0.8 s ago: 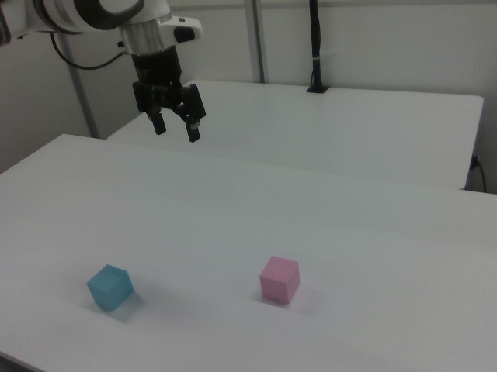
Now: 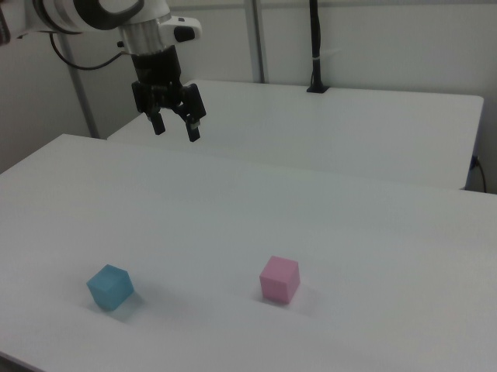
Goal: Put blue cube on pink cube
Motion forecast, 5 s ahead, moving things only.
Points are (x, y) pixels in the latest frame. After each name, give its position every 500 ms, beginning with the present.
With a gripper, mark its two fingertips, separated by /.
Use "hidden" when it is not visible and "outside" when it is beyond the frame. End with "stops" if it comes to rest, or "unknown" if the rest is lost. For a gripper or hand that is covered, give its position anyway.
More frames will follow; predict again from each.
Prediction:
blue cube: (110, 288) (110, 288) (110, 288) (110, 288) (110, 288) (110, 288) (109, 288) (109, 287) (109, 278) (124, 253) (149, 216)
black robot gripper: (160, 133)/(195, 139) (144, 136)/(179, 143) (122, 143)/(159, 149) (71, 166)/(108, 173) (67, 213)/(101, 221) (77, 245)/(110, 254) (86, 262)/(117, 271) (93, 274)/(122, 284) (95, 267)/(119, 278) (110, 242)/(133, 253) (135, 204)/(159, 215)

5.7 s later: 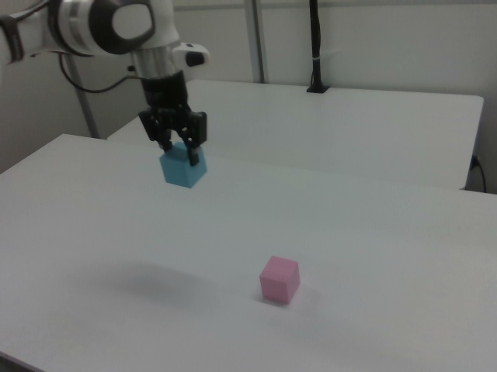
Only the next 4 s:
blue cube: (183, 164) (214, 193) (244, 221) (274, 249) (276, 253) stops
black robot gripper: (169, 153)/(194, 164) (199, 181)/(225, 192) (229, 210)/(256, 221) (259, 238)/(287, 249) (258, 243)/(293, 251) (250, 240)/(291, 247) (206, 201)/(244, 208) (163, 162)/(197, 169) (133, 136)/(165, 142)

